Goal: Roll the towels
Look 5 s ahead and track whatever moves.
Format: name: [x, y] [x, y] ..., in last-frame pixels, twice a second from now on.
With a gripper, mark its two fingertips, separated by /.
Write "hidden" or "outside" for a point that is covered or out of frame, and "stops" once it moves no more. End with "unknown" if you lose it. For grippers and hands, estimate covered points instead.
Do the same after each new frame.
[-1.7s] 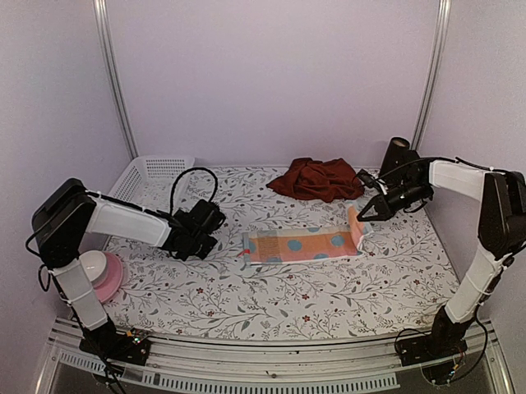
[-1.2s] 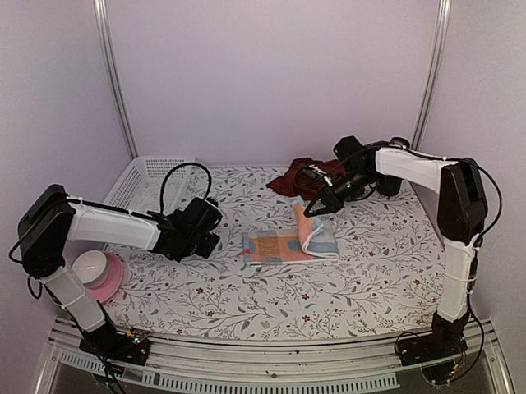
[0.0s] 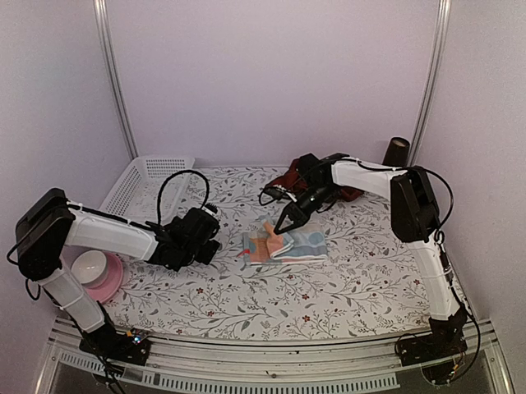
blue and orange polka-dot towel: [286, 246] [293, 239] [308, 240] [322, 243] [313, 243] [303, 244] [294, 244] [291, 244] stops
robot's right gripper: [276, 233]/[277, 233] [311, 208]/[311, 207] [367, 217]/[367, 216] [392, 218]/[392, 218] [369, 216]/[369, 216] [336, 206]/[336, 206] [301, 220]/[301, 220] [290, 220]/[290, 220] [279, 232]/[280, 232] [276, 233]/[278, 231] [291, 232]/[293, 229]

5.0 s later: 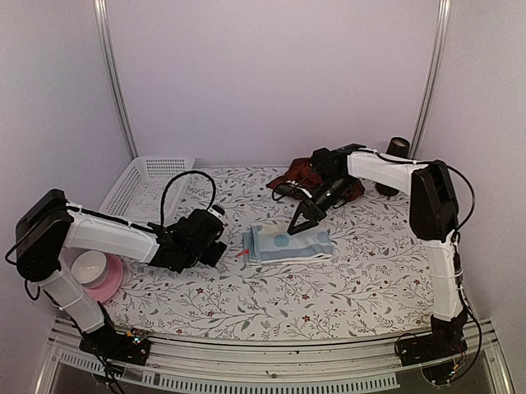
robot's left gripper: [190, 228]/[217, 245] [236, 200]/[262, 218] [242, 215]/[259, 226] [250, 228]/[261, 235] [248, 223]/[259, 230] [252, 230]/[252, 230] [248, 229]/[249, 230] [237, 230]/[243, 232] [249, 217]/[256, 220] [261, 231]/[262, 232] [257, 236]/[258, 237]
robot's right gripper: [291, 232]/[293, 229] [324, 237]/[326, 232] [324, 240]/[326, 234] [331, 237]/[334, 229] [331, 237]/[335, 229] [329, 241]/[332, 233] [322, 249]/[325, 240] [315, 258]/[318, 249] [316, 261]/[318, 252] [313, 229]/[315, 219] [312, 236]/[317, 230]

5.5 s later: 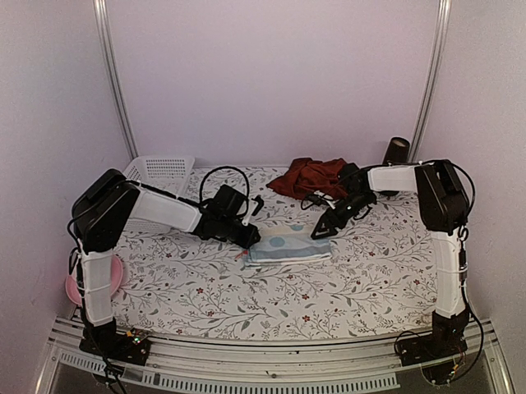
blue and orange polka-dot towel: [287, 245] [287, 245] [287, 244] [289, 238] [291, 227] [290, 228] [288, 230] [285, 231] [279, 237] [273, 244] [267, 250]
robot's left gripper: [252, 236]/[258, 239] [248, 214]/[268, 224] [259, 242]/[266, 245] [258, 246]/[258, 247] [263, 205]/[271, 209] [272, 208]/[290, 226] [297, 239]/[305, 260] [301, 250]/[303, 256] [283, 268]/[284, 268] [271, 278]/[272, 279] [262, 283]/[263, 284]
robot's right gripper: [314, 237]/[319, 231] [324, 227]/[332, 209] [340, 211]/[356, 194] [339, 210]/[354, 194] [339, 212]/[355, 195] [343, 211]/[360, 194] [352, 201]/[369, 186] [349, 203]/[365, 188] [333, 223]/[340, 200] [317, 281]/[308, 247] [300, 289]/[292, 263]

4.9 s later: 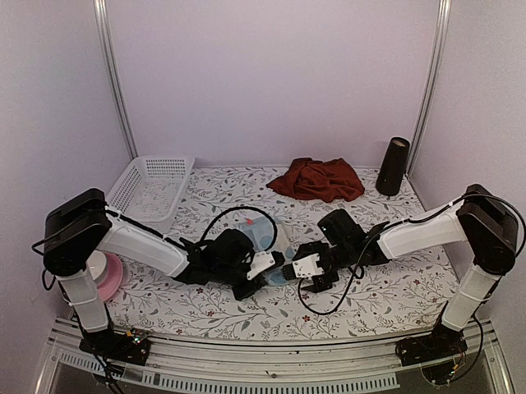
blue and orange polka-dot towel: [268, 250] [263, 252] [263, 252] [264, 253] [265, 256] stops
robot's left gripper: [264, 282]/[264, 284] [256, 284]/[257, 286] [258, 284]/[259, 286] [256, 283]/[260, 293] [254, 281]/[259, 301] [254, 285]/[258, 299] [255, 289]/[257, 294] [255, 289]/[256, 289] [256, 288]/[256, 288] [254, 284]/[254, 284] [251, 277]/[255, 285]
robot's right gripper: [302, 289]/[294, 261] [294, 283]/[289, 266] [292, 289]/[285, 269] [288, 281]/[287, 279] [286, 287]/[285, 286] [290, 291]/[289, 289] [294, 292]/[292, 289] [298, 288]/[296, 284] [295, 278]/[295, 276] [293, 274]/[293, 273] [292, 273]/[292, 272]

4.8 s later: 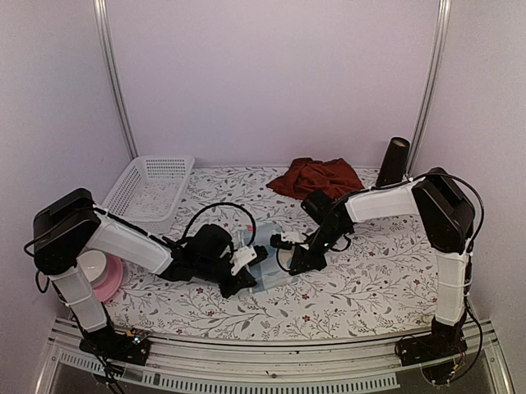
robot's left gripper: [253, 282]/[254, 283] [237, 264]/[246, 282] [251, 282]/[254, 301] [257, 281]/[259, 293] [257, 287]/[257, 288] stops
robot's right gripper: [292, 273]/[292, 272] [292, 273]/[292, 272] [292, 274]/[292, 272] [292, 274]/[292, 272] [292, 275]/[292, 271] [303, 275]/[300, 257] [293, 296]/[284, 271] [290, 293]/[283, 273] [286, 287]/[280, 270] [291, 294]/[285, 275] [289, 286]/[287, 281]

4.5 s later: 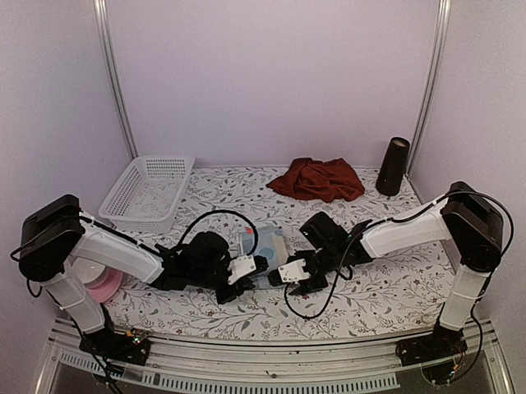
blue and orange polka-dot towel: [265, 258] [266, 260] [267, 261] [271, 262] [275, 263] stops
robot's left gripper: [252, 286]/[252, 286] [252, 287]/[253, 289] [251, 286]/[253, 293] [252, 283]/[254, 291] [254, 283]/[256, 293] [255, 284]/[257, 290] [256, 284]/[256, 284] [256, 279]/[256, 279] [254, 277]/[254, 278] stops
robot's right gripper: [291, 294]/[285, 275] [289, 286]/[287, 281] [290, 287]/[289, 286] [294, 286]/[293, 285] [296, 286]/[295, 285] [297, 284]/[297, 282] [298, 285]/[295, 280] [299, 276]/[295, 266] [300, 281]/[294, 270] [298, 284]/[293, 272] [296, 288]/[291, 276]

